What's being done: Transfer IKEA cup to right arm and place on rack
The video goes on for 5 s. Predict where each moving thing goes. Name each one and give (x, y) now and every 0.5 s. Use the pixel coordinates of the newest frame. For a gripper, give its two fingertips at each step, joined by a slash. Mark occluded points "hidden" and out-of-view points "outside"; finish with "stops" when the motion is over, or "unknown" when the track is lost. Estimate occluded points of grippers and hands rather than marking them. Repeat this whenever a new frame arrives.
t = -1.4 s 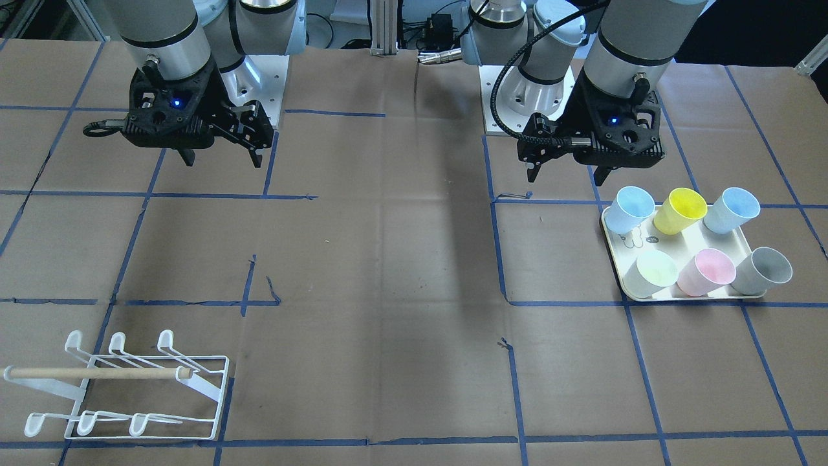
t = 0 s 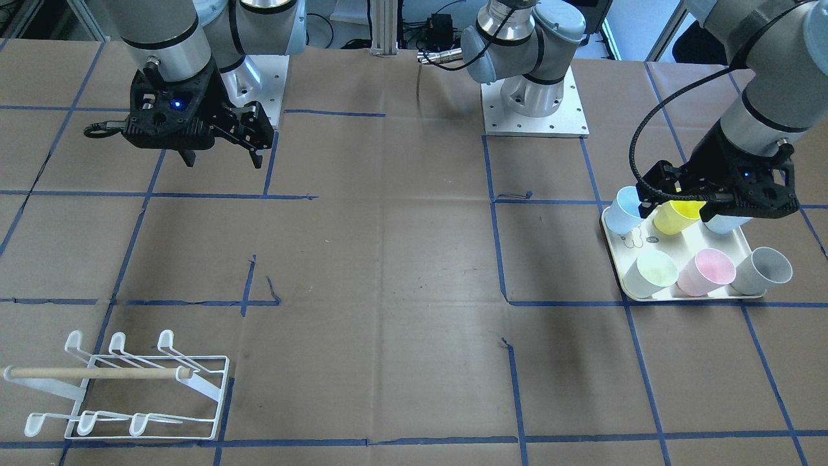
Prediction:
white cup: (649, 273) (649, 273) (649, 273) (649, 273) (649, 273) (649, 273) (649, 273) (664, 272) (701, 268) (725, 256) (678, 279)
robot's left gripper: (698, 216)/(642, 213) (702, 245)/(650, 243) (684, 267)/(636, 267) (666, 260)/(622, 261) (658, 260)/(615, 260) (654, 261)/(615, 262) (642, 263)/(626, 263) (647, 263)/(646, 263) (688, 252)/(686, 252) (712, 237)/(710, 237) (672, 263)/(670, 262)
robot's right gripper: (257, 164)/(196, 162) (257, 164)/(196, 163) (257, 164)/(196, 163) (257, 165)/(197, 164) (261, 168)/(200, 168) (281, 190)/(225, 190) (306, 210)/(259, 211) (326, 221)/(289, 229) (333, 213)/(308, 226) (338, 206)/(326, 226) (335, 207)/(329, 230)

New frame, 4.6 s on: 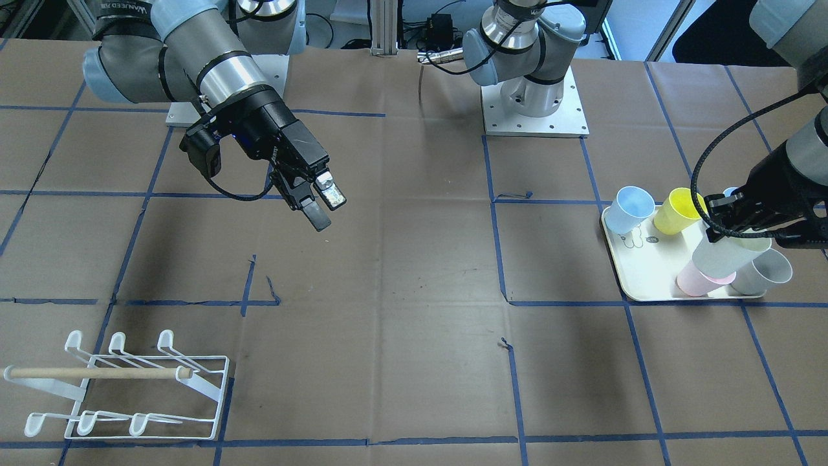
white cup: (730, 254) (666, 285) (606, 303) (551, 291) (496, 278) (458, 267) (426, 257) (423, 254) stops
robot's left gripper: (710, 238)/(708, 238) (663, 269)/(661, 269) (592, 277)/(590, 275) (542, 273)/(540, 271) (489, 252)/(487, 250) (456, 241)/(455, 239) (425, 231)/(424, 229) (421, 227)/(420, 226) stops
robot's right gripper: (337, 207)/(327, 228) (334, 207)/(329, 229) (331, 209)/(326, 231) (328, 218)/(326, 235) (337, 220)/(343, 230) (331, 231)/(339, 238) (344, 233)/(349, 237) (358, 230)/(360, 235) (377, 232)/(374, 239) (399, 248)/(390, 254) (408, 263)/(398, 268)

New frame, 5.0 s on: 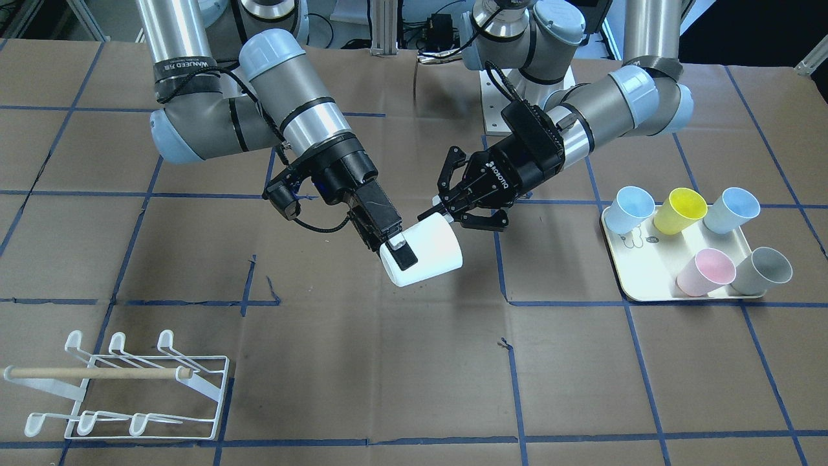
white cup: (422, 251) (422, 249) (422, 248) (422, 246) (423, 245) (423, 245) (381, 268) (330, 296) (272, 329) (193, 374) (113, 419)
robot's left gripper: (420, 226)/(419, 224) (420, 226)/(419, 224) (420, 225)/(419, 223) (421, 225)/(419, 222) (435, 239)/(414, 207) (467, 251)/(428, 198) (536, 273)/(487, 224) (595, 295)/(536, 260) (616, 271)/(550, 252) (604, 205)/(541, 199) (605, 176)/(543, 174)
robot's right gripper: (408, 264)/(398, 269) (416, 275)/(405, 278) (421, 278)/(410, 280) (424, 279)/(415, 281) (424, 279)/(415, 280) (424, 279)/(416, 280) (413, 286)/(405, 288) (361, 317)/(349, 321) (260, 360)/(234, 368) (166, 421)/(123, 429) (107, 464)/outside

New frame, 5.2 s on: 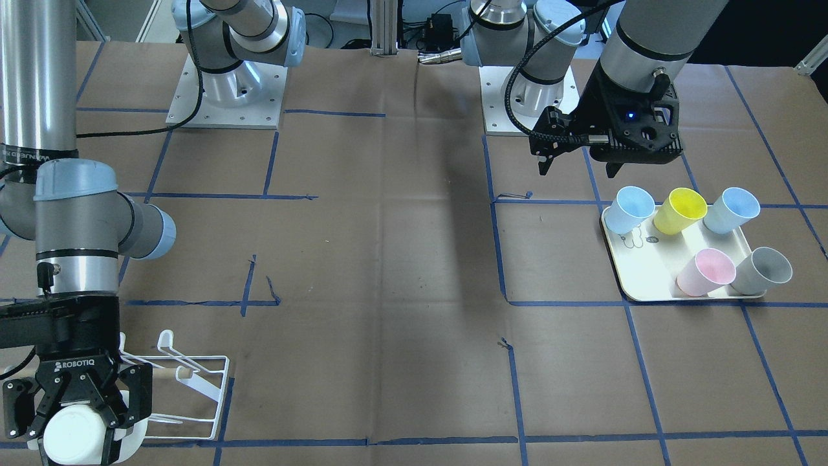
white cup: (88, 434) (112, 429) (137, 425) (156, 422) (150, 425) stops
light blue cup: (630, 210) (630, 210) (630, 210) (630, 210) (630, 210) (630, 210) (630, 210) (631, 211) (631, 212) (638, 213) (680, 212)
robot's left gripper: (605, 175)/(544, 173) (632, 175)/(573, 175) (679, 176)/(625, 175) (678, 174)/(631, 173) (659, 173)/(615, 172) (646, 187)/(603, 186) (636, 202)/(595, 201) (637, 203)/(599, 202) (624, 205)/(608, 204) (627, 206)/(626, 206) (663, 203)/(662, 203)
robot's right gripper: (107, 465)/outside (122, 455)/(72, 461) (132, 451)/(80, 457) (151, 442)/(75, 450) (153, 435)/(71, 445) (176, 374)/(84, 390) (251, 291)/(184, 315) (291, 255)/(258, 286) (286, 248)/(278, 276) (284, 243)/(282, 270) (282, 241)/(281, 269)

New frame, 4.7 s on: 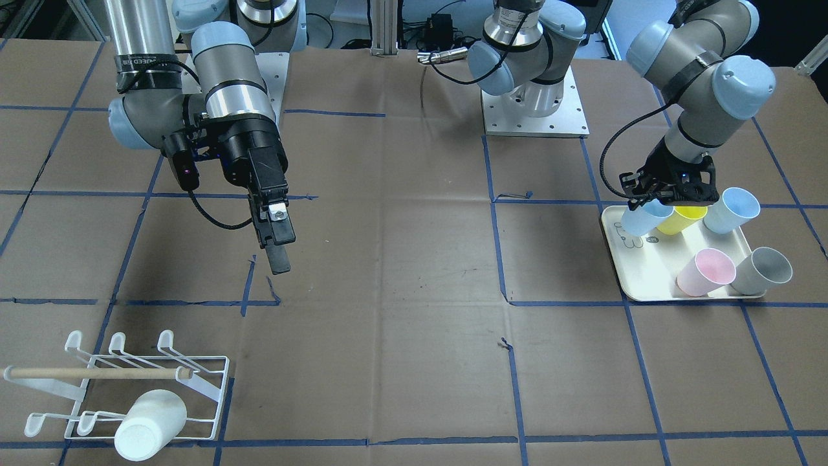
light blue cup: (646, 215) (690, 225) (711, 255) (720, 285) (657, 312) (586, 317) (503, 290) (465, 275) (447, 264) (431, 255) (428, 253)
robot's left gripper: (638, 206)/(637, 206) (692, 200)/(691, 200) (732, 220)/(731, 219) (710, 264)/(709, 263) (653, 305)/(651, 304) (561, 286)/(559, 285) (492, 265)/(491, 264) (444, 240)/(443, 239) (437, 234)/(437, 233) (430, 230)/(429, 229) (426, 228)/(425, 227)
robot's right gripper: (284, 242)/(282, 269) (280, 239)/(282, 267) (283, 230)/(292, 253) (298, 223)/(304, 245) (308, 222)/(313, 243) (311, 220)/(316, 242) (304, 224)/(309, 245) (304, 225)/(309, 246) (309, 230)/(313, 248) (352, 226)/(351, 238) (379, 224)/(378, 230)

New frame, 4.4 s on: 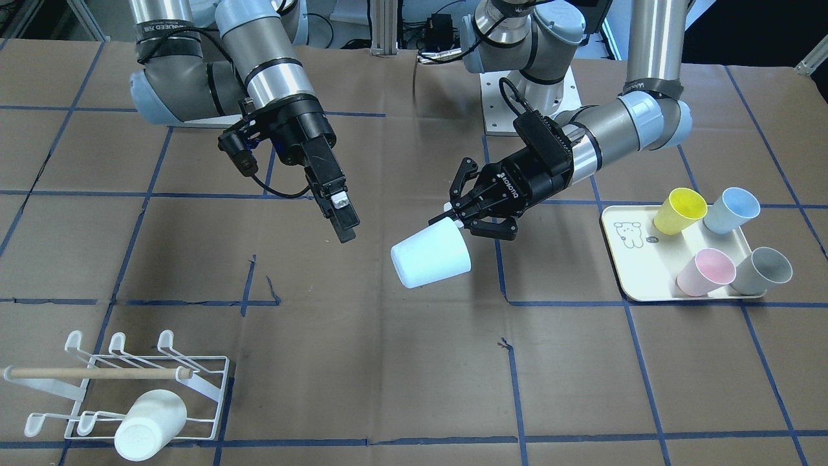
robot's left gripper: (432, 231)/(431, 229) (426, 228)/(425, 227) (425, 227)/(424, 226) (425, 227)/(424, 225) (425, 227)/(424, 225) (425, 227)/(424, 225) (425, 226)/(424, 225) (426, 226)/(425, 225) (426, 226)/(425, 225) (429, 230)/(427, 225) (446, 244)/(425, 211)
robot's right gripper: (347, 228)/(346, 240) (377, 223)/(377, 230) (390, 229)/(386, 231) (406, 241)/(401, 240) (416, 251)/(409, 249) (418, 257)/(411, 253) (420, 264)/(413, 258) (425, 263)/(417, 258) (428, 264)/(420, 261) stops

